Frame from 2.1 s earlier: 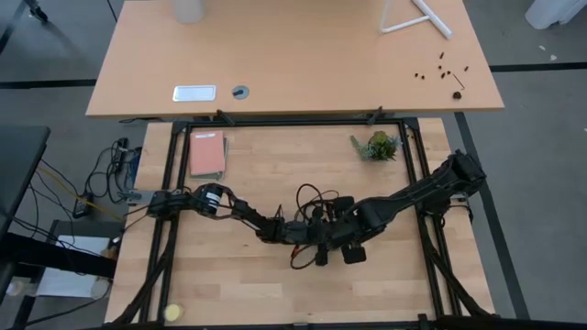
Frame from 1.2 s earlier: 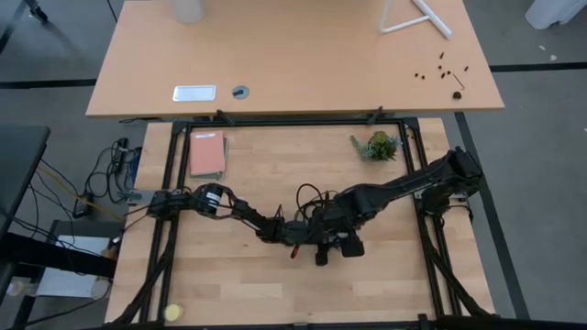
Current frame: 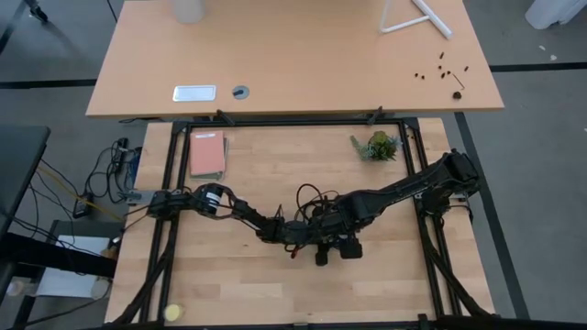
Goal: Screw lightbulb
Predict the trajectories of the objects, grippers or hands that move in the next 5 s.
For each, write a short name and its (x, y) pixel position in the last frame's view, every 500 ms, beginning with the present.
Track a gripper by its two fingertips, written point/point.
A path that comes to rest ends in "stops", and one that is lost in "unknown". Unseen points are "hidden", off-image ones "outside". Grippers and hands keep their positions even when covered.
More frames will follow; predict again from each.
robot's right gripper: (344, 243)/(342, 225) (341, 239)/(348, 225) (337, 241)/(348, 229) (328, 238)/(339, 219) (338, 233)/(348, 212) (360, 237)/(367, 215) (354, 243)/(360, 222) (345, 241)/(350, 220) (344, 250)/(346, 228) (355, 273)/(352, 250) (353, 254)/(356, 233)

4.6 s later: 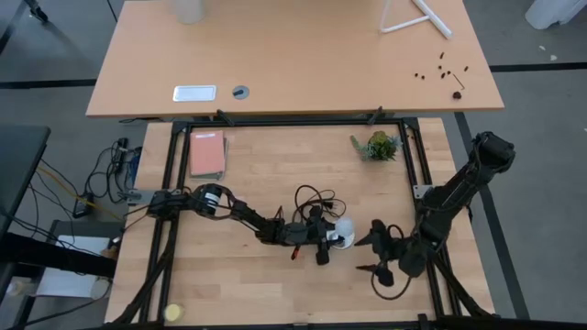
robot's left gripper: (341, 226)/(343, 238) (341, 226)/(344, 238) (342, 228)/(344, 242) (342, 228)/(343, 243) (340, 226)/(341, 241) (336, 226)/(337, 241) (326, 220)/(328, 235) (330, 215)/(330, 232) (332, 210)/(331, 231) (335, 218)/(334, 239) (336, 218)/(335, 239)
robot's right gripper: (356, 269)/(354, 246) (351, 256)/(354, 235) (346, 249)/(351, 229) (343, 245)/(346, 228) (335, 242)/(339, 225) (331, 240)/(334, 226) (332, 239)/(334, 228) (332, 239)/(334, 227) (332, 239)/(334, 227) (330, 238)/(334, 220) (339, 242)/(341, 224)

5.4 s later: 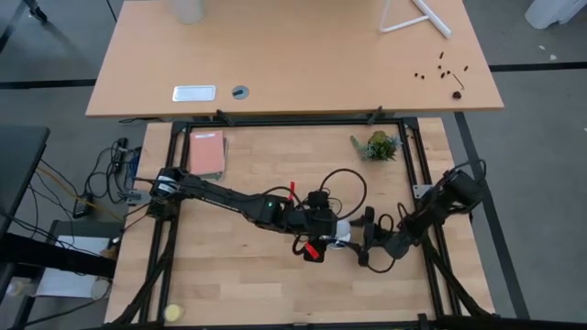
white light bulb: (340, 229) (340, 229) (336, 228) (327, 226) (327, 227) (326, 225) hidden hidden hidden hidden hidden
white lamp socket with black cord: (337, 237) (337, 237) (331, 237) (323, 236) (323, 236) (322, 235) (319, 233) (317, 232) hidden hidden hidden
robot's left gripper: (338, 217)/(337, 238) (337, 217)/(336, 238) (332, 219)/(327, 238) (325, 216)/(319, 235) (324, 211)/(319, 230) (323, 214)/(318, 233) (325, 213)/(322, 233) (324, 206)/(323, 227) (323, 209)/(322, 230) (321, 215)/(316, 234) (318, 212)/(307, 228)
robot's right gripper: (339, 240)/(342, 223) (335, 243)/(338, 226) (333, 237)/(335, 227) (326, 237)/(327, 226) (318, 236)/(320, 218) (317, 235)/(319, 222) (315, 235)/(315, 223) stops

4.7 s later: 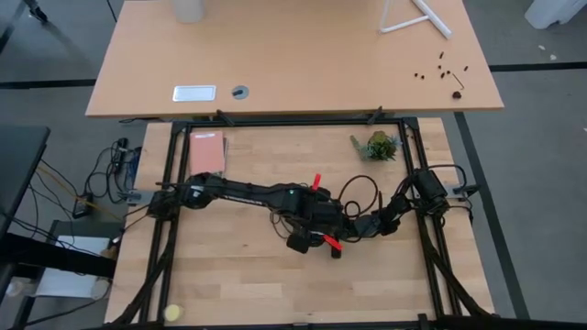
robot's left gripper: (320, 215)/(312, 234) (320, 213)/(306, 227) (324, 216)/(306, 223) (327, 219)/(309, 226) (325, 219)/(308, 232) (323, 217)/(308, 232) (322, 220)/(309, 235) (324, 220)/(312, 233) (322, 219)/(313, 233) (318, 219)/(320, 236) (318, 216)/(323, 236)

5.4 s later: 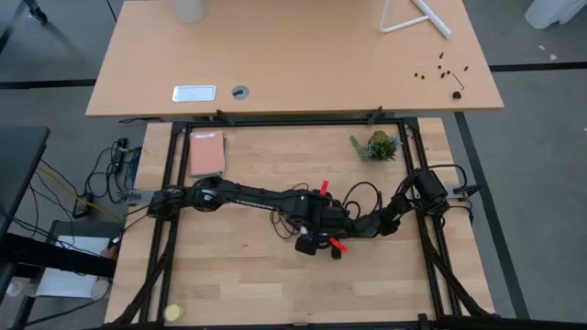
robot's left gripper: (322, 214)/(316, 236) (326, 216)/(311, 233) (330, 219)/(313, 234) (328, 220)/(311, 233) (326, 220)/(313, 230) (323, 216)/(317, 232) (322, 216)/(329, 232) (322, 216)/(329, 234) (323, 212)/(322, 237) (326, 214)/(312, 235) (326, 218)/(309, 236)

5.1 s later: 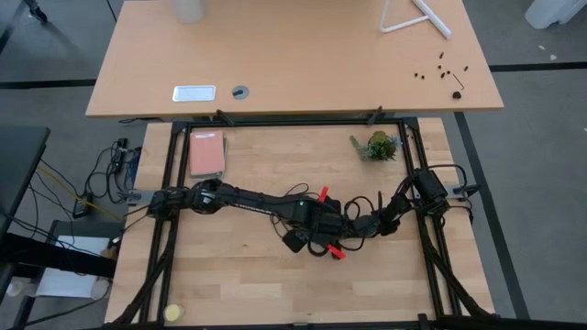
robot's left gripper: (323, 217)/(307, 234) (322, 219)/(310, 236) (324, 219)/(311, 236) (327, 215)/(313, 230) (326, 221)/(313, 238) (327, 222)/(313, 238) (325, 220)/(312, 231) (323, 217)/(315, 233) (316, 216)/(321, 233) (320, 215)/(321, 237) (324, 212)/(316, 233)

